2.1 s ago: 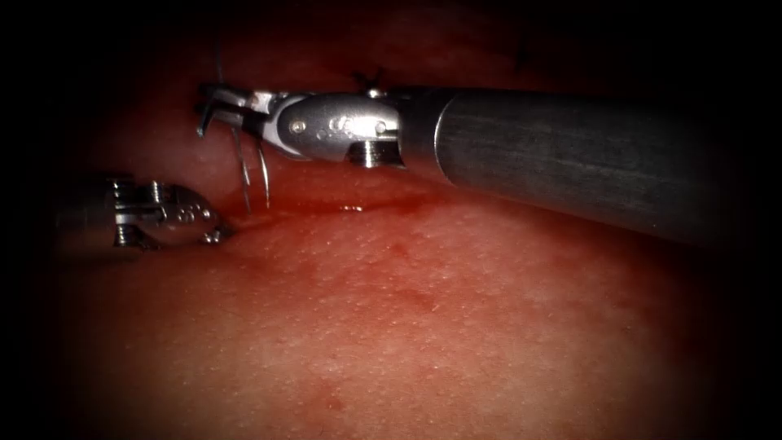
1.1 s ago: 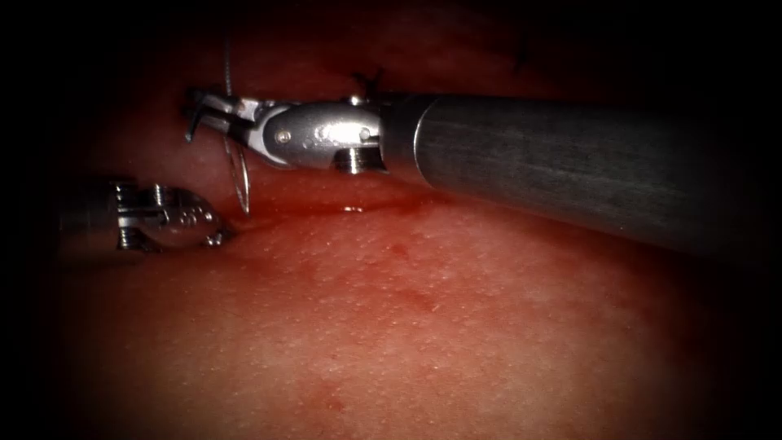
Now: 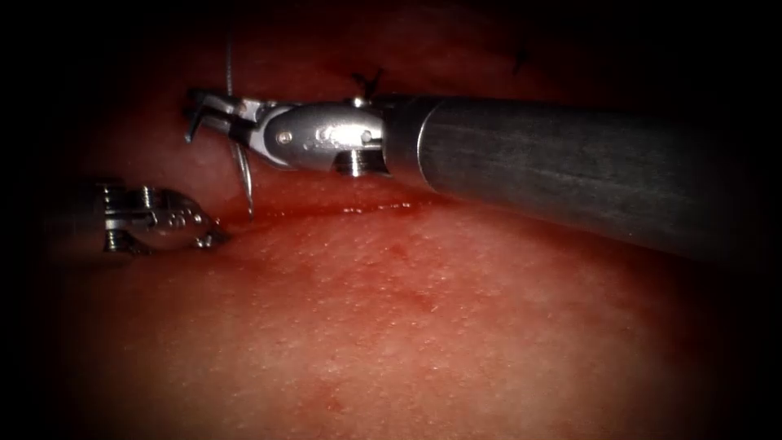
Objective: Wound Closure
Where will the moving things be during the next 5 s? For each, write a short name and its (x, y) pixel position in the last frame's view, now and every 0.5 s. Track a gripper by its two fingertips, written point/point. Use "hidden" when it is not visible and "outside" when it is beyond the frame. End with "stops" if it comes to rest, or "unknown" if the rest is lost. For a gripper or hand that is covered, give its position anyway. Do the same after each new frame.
curved suture needle: (229, 153) (225, 160) (223, 167) (225, 173) (224, 182) (227, 182) (230, 182) (227, 179) (224, 179) (227, 188) (230, 194)
left gripper: (232, 235)/(230, 241) (232, 236)/(230, 242) (231, 238)/(229, 244) (228, 240)/(225, 246) (231, 244)/(227, 253) (251, 257)/(250, 272) (264, 267)/(265, 288) (250, 274)/(250, 292) (246, 280)/(247, 297) stops
right gripper: (191, 94)/(186, 111) (187, 102)/(182, 120) (185, 109)/(179, 127) (186, 114)/(180, 131) (185, 126)/(179, 143) (186, 131)/(182, 148) (187, 134)/(185, 153) (189, 127)/(184, 145) (190, 121)/(184, 138) (195, 131)/(189, 148) (201, 136)/(194, 153)

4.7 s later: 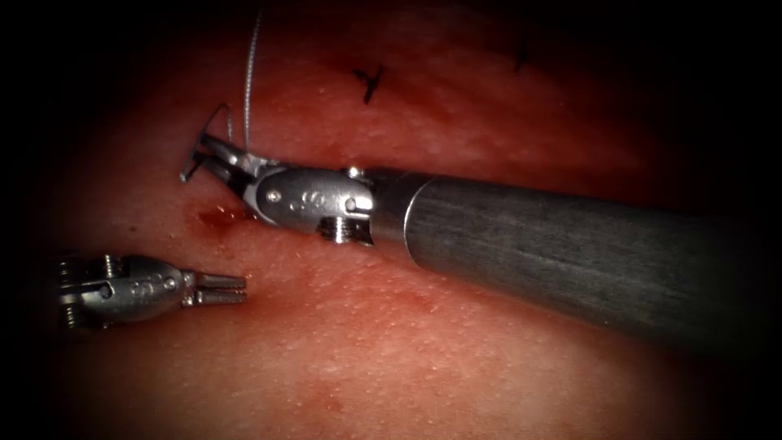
curved suture needle: (231, 193) (229, 194) (230, 190) (232, 185) (234, 185) (236, 186) (239, 187) (244, 192) (244, 198) (241, 204) (237, 210)
gray suture thread: (243, 126) (242, 124) (242, 121) (243, 118) (243, 117) (244, 116) (244, 113) (249, 112) stops
left gripper: (246, 282)/(246, 297) (250, 284)/(250, 296) (254, 284)/(254, 294) (257, 282)/(257, 292) (265, 279)/(265, 289) (271, 277)/(271, 287) (272, 276)/(272, 286) (267, 279)/(267, 289) (265, 282)/(265, 292) (260, 284)/(260, 293) (254, 285)/(254, 295)
right gripper: (200, 138)/(193, 155) (202, 134)/(194, 152) (206, 129)/(197, 146) (210, 123)/(202, 139) (212, 123)/(203, 140) (214, 123)/(205, 141) (216, 121)/(207, 138) (225, 122)/(212, 139) (225, 130)/(216, 145) (220, 148)/(213, 159) (215, 168)/(210, 175)

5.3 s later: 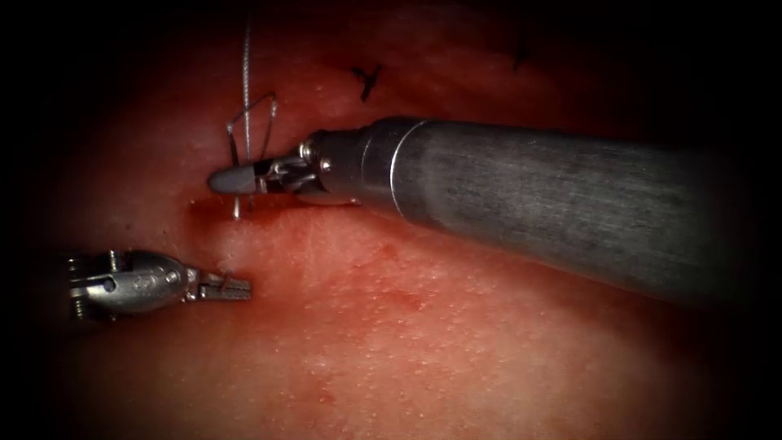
curved suture needle: (235, 213) (234, 216) (237, 210) (243, 202) (247, 197) (248, 197) (247, 215) (235, 262) (194, 323) (172, 333) (143, 295)
gray suture thread: (253, 117) (252, 117) (254, 117) (257, 118) (259, 119) (264, 119) (269, 125) (267, 142) (258, 162) (250, 154) (244, 164)
left gripper: (250, 286)/(250, 296) (242, 285)/(242, 296) (232, 278)/(234, 293) (226, 266)/(230, 291) (230, 251)/(236, 289) (242, 240)/(247, 275) (246, 253)/(245, 272) (233, 287)/(229, 307) (185, 328)/(178, 349) (155, 350)/(145, 375) (120, 315)/(112, 342)
right gripper: (213, 178)/(208, 183) (220, 174)/(217, 182) (265, 159)/(259, 178) (290, 150)/(283, 175) (287, 151)/(280, 176) (284, 154)/(276, 180) (282, 155)/(275, 192) (279, 169)/(274, 226) (267, 220)/(266, 281) (250, 213)/(247, 271) (232, 228)/(229, 266)

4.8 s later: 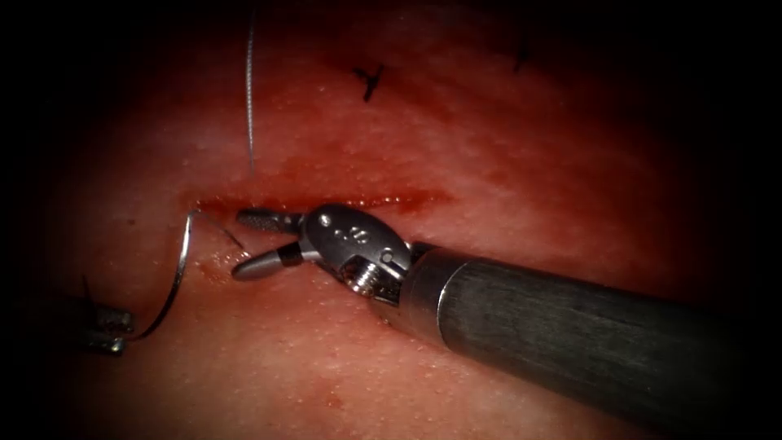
curved suture needle: (153, 299) (128, 287) (108, 202) (98, 125) (83, 104) (77, 175) (87, 177) (83, 155) (75, 141) (99, 171) (131, 202)
gray suture thread: (248, 159) (238, 171) (220, 183) (247, 116) (232, 120) (245, 130) (259, 125) (263, 116) (263, 112) (264, 133) (269, 189)
left gripper: (132, 321)/(123, 347) (101, 304)/(95, 334) (57, 232)/(59, 254) (39, 149)/(42, 171) (27, 132)/(29, 154) (20, 200)/(22, 222) (33, 206)/(35, 228) (31, 184)/(33, 206) (23, 167)/(25, 189) (45, 196)/(47, 218) (72, 233)/(75, 255)
right gripper: (237, 216)/(233, 274) (224, 244)/(224, 255) (225, 297)/(225, 312) (237, 252)/(237, 324) (238, 221)/(235, 286) (257, 276)/(256, 296) (247, 309)/(243, 366) (245, 281)/(235, 355) (249, 239)/(235, 297) (236, 290)/(232, 309) (236, 387)/(233, 400)

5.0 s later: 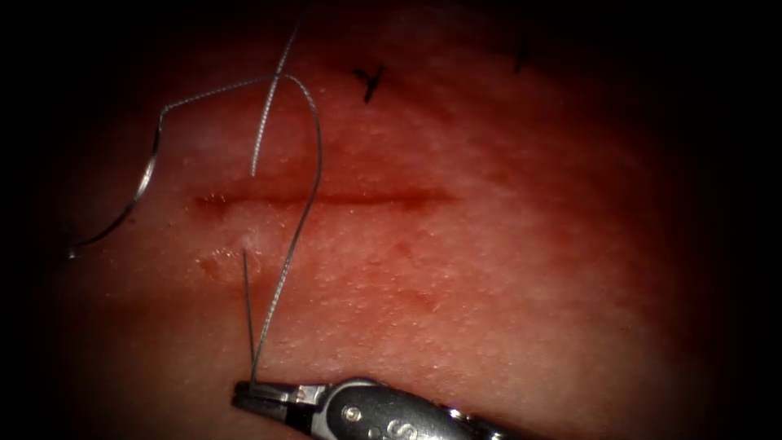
curved suture needle: (131, 202) (141, 214) (144, 220) (143, 220) (144, 222) (148, 229) (153, 235) (120, 296) (92, 338) (79, 299) (98, 290)
gray suture thread: (269, 189) (299, 192) (299, 196) (320, 186) (323, 216) (338, 233) (336, 236) (324, 264) (313, 286) (299, 281) (299, 269)
left gripper: (72, 233)/(75, 255) (82, 248)/(83, 270) (84, 251)/(86, 274) (81, 252)/(83, 275) (83, 254)/(86, 279) (87, 260)/(89, 285) (90, 265)/(95, 290) (64, 320)/(67, 343) (39, 356)/(41, 378) (22, 320)/(24, 342) (43, 309)/(45, 332)
right gripper: (236, 387)/(233, 400) (281, 269)/(266, 345) (222, 218)/(207, 284) (229, 274)/(225, 286) (215, 367)/(213, 380) (233, 320)/(222, 396) (237, 233)/(224, 304) (233, 259)/(226, 296) (231, 284)/(228, 295) (237, 309)/(235, 323) (222, 356)/(220, 370)

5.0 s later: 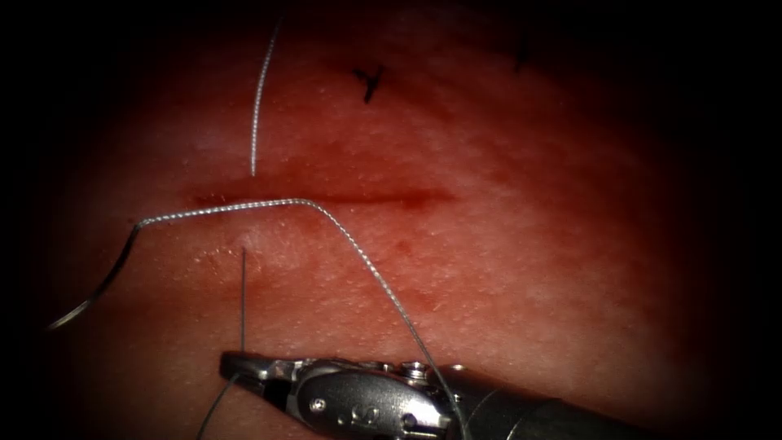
curved suture needle: (98, 290) (100, 292) (110, 292) (114, 289) (115, 291) (117, 290) (118, 290) (124, 286) stops
gray suture thread: (299, 269) (296, 260) (283, 257) (282, 258) (285, 262) (280, 260) (276, 257) (286, 260) stops
left gripper: (43, 309)/(45, 332) (43, 314)/(45, 337) (53, 315)/(56, 338) (56, 312)/(59, 335) (58, 314)/(60, 337) (59, 313)/(62, 337) (61, 313)/(63, 336) (68, 310)/(70, 333) stops
right gripper: (222, 356)/(220, 370) (248, 244)/(233, 315) (226, 228)/(213, 281) (215, 303)/(212, 316) (211, 352)/(209, 367) (217, 316)/(214, 330) (224, 280)/(220, 293) (216, 334)/(213, 349) (212, 361)/(209, 377) (212, 356)/(210, 372) (212, 351)/(210, 367)

